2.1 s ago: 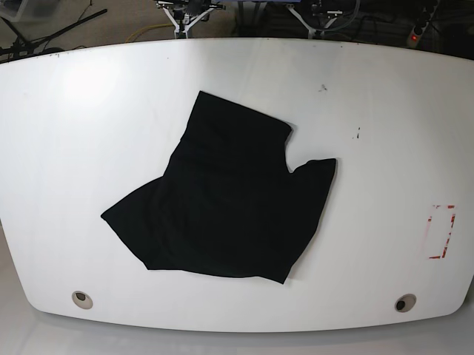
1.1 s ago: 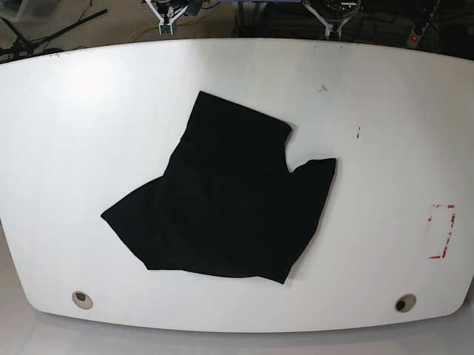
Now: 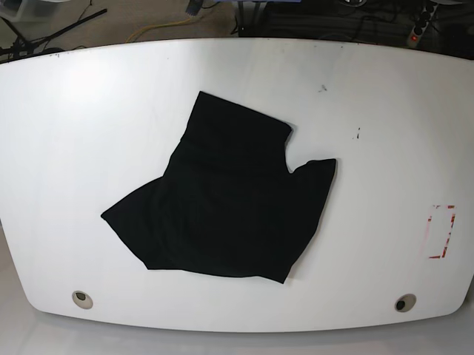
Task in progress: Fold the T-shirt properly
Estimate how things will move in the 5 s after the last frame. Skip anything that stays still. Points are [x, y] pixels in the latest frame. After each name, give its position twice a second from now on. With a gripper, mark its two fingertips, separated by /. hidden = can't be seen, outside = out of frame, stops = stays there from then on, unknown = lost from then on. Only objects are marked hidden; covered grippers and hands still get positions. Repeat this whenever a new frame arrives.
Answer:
black T-shirt: [224, 198] [224, 198] [224, 198] [224, 198] [224, 198] [224, 198] [224, 198] [224, 197] [222, 196] [221, 205] [220, 219]
robot's left gripper: outside outside [384, 4]/[361, 1] [390, 43]/[366, 39] [387, 83]/[363, 80] [395, 106]/[363, 102] [400, 109]/[368, 106] [400, 109]/[368, 105] [400, 112]/[367, 109] [395, 118]/[363, 115] [373, 131]/[340, 125]
robot's right gripper: outside outside [159, 2]/[149, 3] [162, 42]/[152, 43] [171, 87]/[145, 88] [186, 138]/[160, 143] [180, 177]/[156, 179] [192, 172]/[173, 169] [185, 168]/[184, 168] [188, 189]/[186, 190] [205, 283]/[203, 284]

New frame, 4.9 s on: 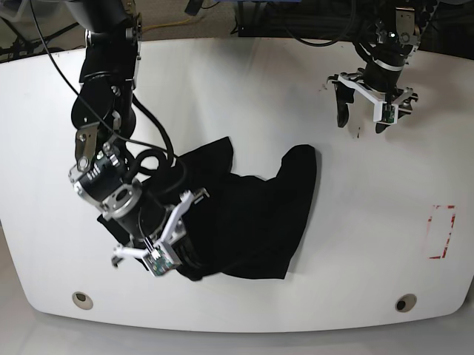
black T-shirt: [220, 215] [222, 237] [222, 241] [222, 241] [220, 241] [214, 241] [230, 242] [264, 246] [290, 258] [279, 286] [247, 261]
robot's left gripper: [377, 129]/[345, 124] [339, 131]/[307, 122] [285, 141]/[254, 127] [250, 162]/[222, 149] [221, 169]/[195, 153] [226, 168]/[225, 167] [297, 197]/[296, 196] [387, 255]/[385, 255] [462, 322]/[461, 322] [451, 303]/[449, 303] [389, 210]/[388, 209]
robot's right gripper: [197, 266]/[195, 267] [244, 338]/[242, 340] outside outside outside outside outside outside outside outside [83, 336]/[82, 336]

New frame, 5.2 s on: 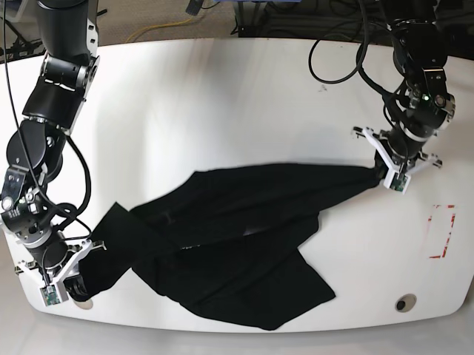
black T-shirt: [230, 237] [236, 209] [243, 181] [246, 167] [246, 166] [246, 166] [246, 166] [246, 166] [246, 165] [234, 163] [207, 159]
robot's left gripper: [379, 182]/[378, 182] [364, 129]/[363, 128] [350, 74]/[349, 74] [348, 53]/[346, 52] [358, 72]/[335, 60] [365, 114]/[342, 101] [390, 175]/[365, 163] [406, 194]/[381, 182] [412, 204]/[386, 193] [410, 227]/[386, 221] [402, 222]/[378, 222]
robot's right gripper: [80, 295]/[79, 296] [74, 226]/[73, 226] [78, 180]/[77, 180] [84, 162]/[82, 162] [104, 163]/[71, 162] [124, 125]/[94, 120] [171, 86]/[142, 86] [194, 80]/[164, 83] [207, 87]/[190, 89] [188, 90]/[187, 90] [129, 90]/[128, 90]

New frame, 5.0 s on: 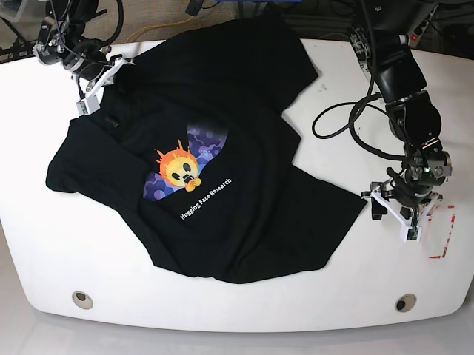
black T-shirt: [207, 159] [205, 158] [204, 158] [201, 157] [201, 156] [201, 171] [199, 225] [232, 283] [244, 295] [226, 244] [229, 201]
robot's left gripper: [402, 222]/[378, 222] [375, 204]/[346, 205] [368, 210]/[341, 212] [337, 213]/[336, 213] [358, 202]/[357, 202] [379, 226]/[378, 226] [400, 288]/[399, 288] outside outside [445, 283]/[444, 282] [435, 196]/[435, 196]
robot's right gripper: [129, 90]/[128, 90] [121, 103]/[121, 103] [122, 102]/[121, 102] [115, 107]/[114, 107] [105, 130]/[104, 131] [77, 195]/[76, 195] [73, 271]/[72, 271] outside outside [70, 250]/[69, 250] [69, 184]/[69, 184]

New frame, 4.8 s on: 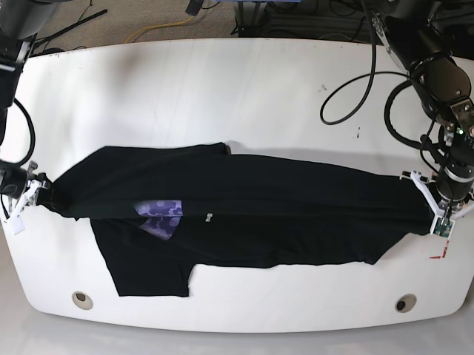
black T-shirt: [226, 210] [233, 187] [240, 163] [243, 156] [248, 153] stops
robot's left gripper: [437, 228]/[436, 228] [438, 152]/[437, 152] [439, 105]/[438, 105] [442, 86]/[430, 81] [455, 121]/[430, 112] [453, 165]/[426, 158] [454, 179]/[428, 173] [446, 197]/[419, 194] [422, 219]/[390, 223] [408, 215]/[378, 219] [387, 216]/[380, 217]
robot's right gripper: [67, 209]/[67, 209] [77, 146]/[77, 146] [90, 108]/[89, 108] [89, 103]/[69, 102] [75, 163]/[49, 163] [81, 194]/[56, 191] [97, 194]/[74, 189] [107, 195]/[97, 193] [107, 194]/[107, 193] stops

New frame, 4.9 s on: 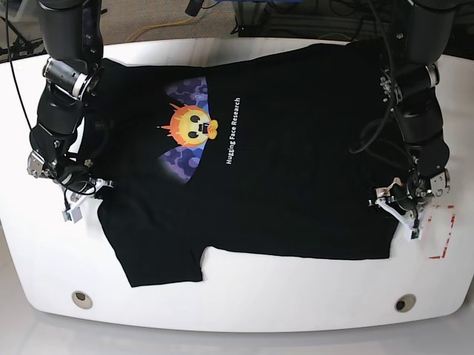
black T-shirt: [248, 153] [248, 152] [251, 156] [251, 189] [259, 268] [260, 312] [249, 276] [238, 221] [233, 195] [240, 178] [245, 158]
robot's left gripper: [394, 215]/[379, 217] [372, 213]/[372, 213] [388, 234]/[387, 234] [408, 268]/[407, 268] [473, 343]/[473, 343] outside [453, 311]/[452, 311] [422, 241]/[421, 241] [411, 175]/[410, 175] [413, 132]/[412, 132] [422, 108]/[412, 105]
robot's right gripper: [107, 193]/[107, 193] [106, 191]/[105, 191] [82, 212]/[82, 212] [68, 266]/[67, 266] outside outside [31, 310]/[30, 310] [41, 239]/[40, 240] [58, 175]/[57, 175] [70, 128]/[69, 129] [77, 104]/[68, 107]

